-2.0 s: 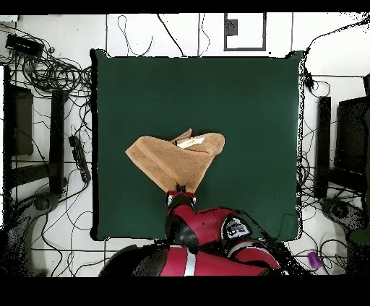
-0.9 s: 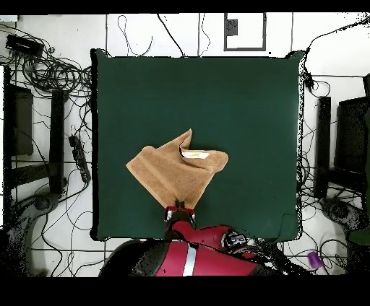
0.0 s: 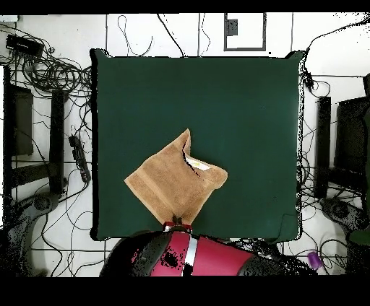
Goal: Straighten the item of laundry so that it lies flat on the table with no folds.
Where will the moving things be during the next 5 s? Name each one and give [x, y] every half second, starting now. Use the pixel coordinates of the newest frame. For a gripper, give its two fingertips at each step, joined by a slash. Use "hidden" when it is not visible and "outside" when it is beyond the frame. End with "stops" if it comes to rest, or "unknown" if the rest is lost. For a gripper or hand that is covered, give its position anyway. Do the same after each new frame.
gripper: [176, 217]/[176, 217] [174, 218]/[177, 219] [171, 219]/[181, 221] [171, 220]/[181, 222] [180, 216]/[190, 219] [181, 203]/[192, 207] [178, 186]/[190, 190] [179, 162]/[191, 166] [184, 144]/[195, 149] [191, 141]/[203, 145] [199, 141]/[210, 145]

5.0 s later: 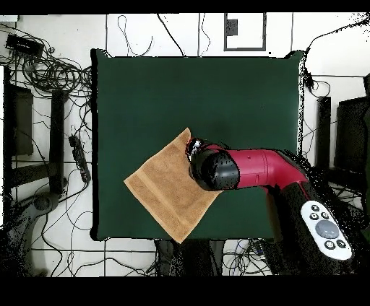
gripper: [199, 141]/[210, 145] [202, 141]/[213, 145] [199, 142]/[211, 145] [194, 146]/[205, 149] [196, 149]/[207, 152] [204, 151]/[215, 154] [206, 151]/[217, 154] [205, 159]/[216, 162] [201, 170]/[213, 172] [200, 174]/[212, 175] [200, 175]/[211, 176]

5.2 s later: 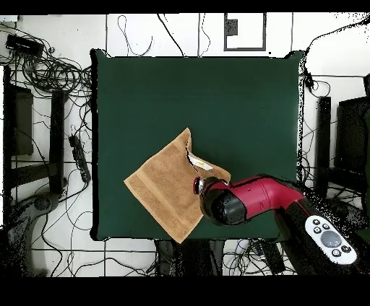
gripper: [201, 178]/[212, 179] [199, 184]/[210, 184] [199, 186]/[209, 187] [198, 185]/[209, 185] [201, 180]/[211, 180] [202, 178]/[213, 178] [211, 167]/[221, 168] [216, 160]/[227, 161] [210, 161]/[220, 161] [202, 164]/[213, 163] [187, 170]/[198, 168]

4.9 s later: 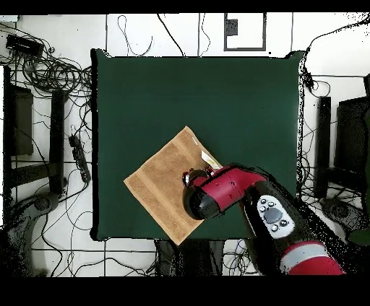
gripper: [192, 169]/[203, 167] [184, 169]/[194, 167] [184, 168]/[195, 167] [186, 169]/[197, 168] [205, 176]/[216, 177] [205, 183]/[216, 185] [195, 187]/[206, 189] [183, 193]/[194, 193] [177, 198]/[188, 198] stops

